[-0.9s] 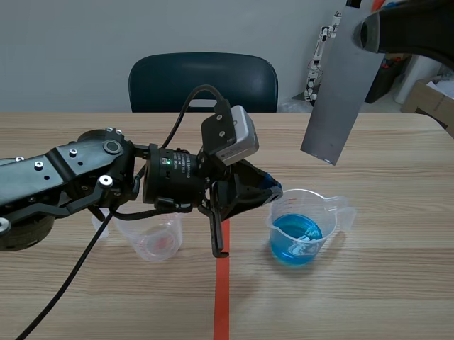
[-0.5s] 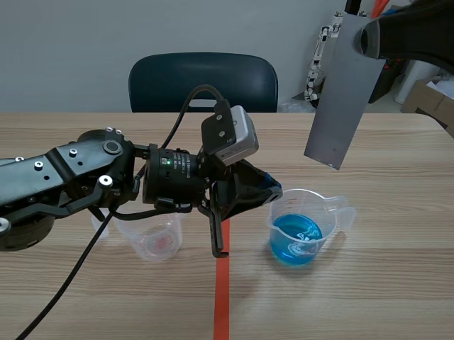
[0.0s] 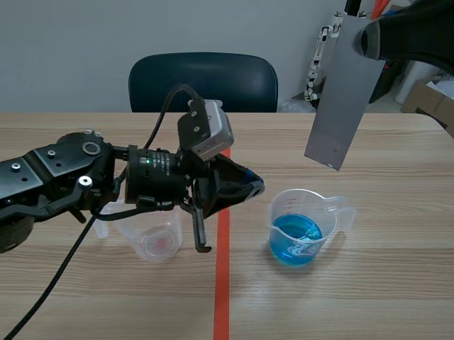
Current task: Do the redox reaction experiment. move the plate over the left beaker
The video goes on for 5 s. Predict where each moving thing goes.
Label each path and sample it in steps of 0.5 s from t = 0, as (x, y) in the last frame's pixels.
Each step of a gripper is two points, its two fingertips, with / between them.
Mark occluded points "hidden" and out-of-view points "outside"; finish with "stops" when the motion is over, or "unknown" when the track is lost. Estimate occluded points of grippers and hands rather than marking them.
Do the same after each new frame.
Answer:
gray metal plate: (345, 91) (337, 87) (288, 89) (231, 94) (164, 104) (134, 129) (131, 144) (126, 159) (127, 152) (128, 148) (128, 148)
robot's left gripper: (257, 187)/(257, 187) (140, 173)/(140, 173) (10, 204)/(10, 204) outside outside (20, 321)/(20, 321) (10, 302)/(53, 331) (0, 300)/(50, 331) stops
robot's right gripper: (368, 36)/(368, 36) (359, 35)/(360, 35) (309, 51)/(310, 51) (242, 33)/(243, 33) (158, 52)/(159, 51) (128, 85)/(129, 85) (128, 96)/(129, 95) (117, 118)/(118, 117) (117, 110)/(118, 109) (121, 106)/(122, 106) (121, 106)/(122, 106)

